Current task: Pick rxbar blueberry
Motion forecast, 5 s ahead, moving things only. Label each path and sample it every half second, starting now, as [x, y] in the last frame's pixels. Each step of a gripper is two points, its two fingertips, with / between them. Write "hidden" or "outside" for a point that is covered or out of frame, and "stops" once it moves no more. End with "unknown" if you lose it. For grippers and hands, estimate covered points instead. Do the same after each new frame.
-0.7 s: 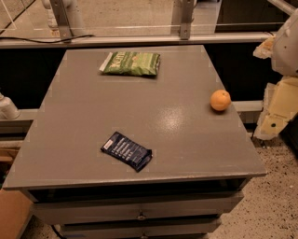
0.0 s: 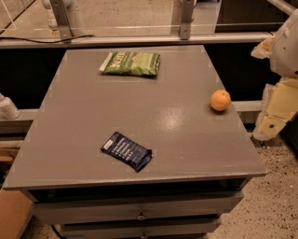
robot gripper: [259, 138]/[253, 55] [235, 143]/[231, 61] [205, 145]/[206, 69] [176, 147]/[185, 78] [158, 151]/[172, 87] [147, 163]/[162, 100] [137, 176]/[152, 114] [132, 178]/[149, 116] [121, 180]/[140, 120] [115, 176]/[135, 125] [116, 167]/[132, 133]

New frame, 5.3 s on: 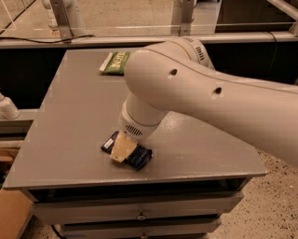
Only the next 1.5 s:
dark blue snack bar: [127, 150] [133, 141] [121, 134] [109, 129]
robot gripper: [117, 161]/[130, 139] [127, 148]/[134, 135] [114, 142]/[122, 129] [102, 137]/[110, 124]

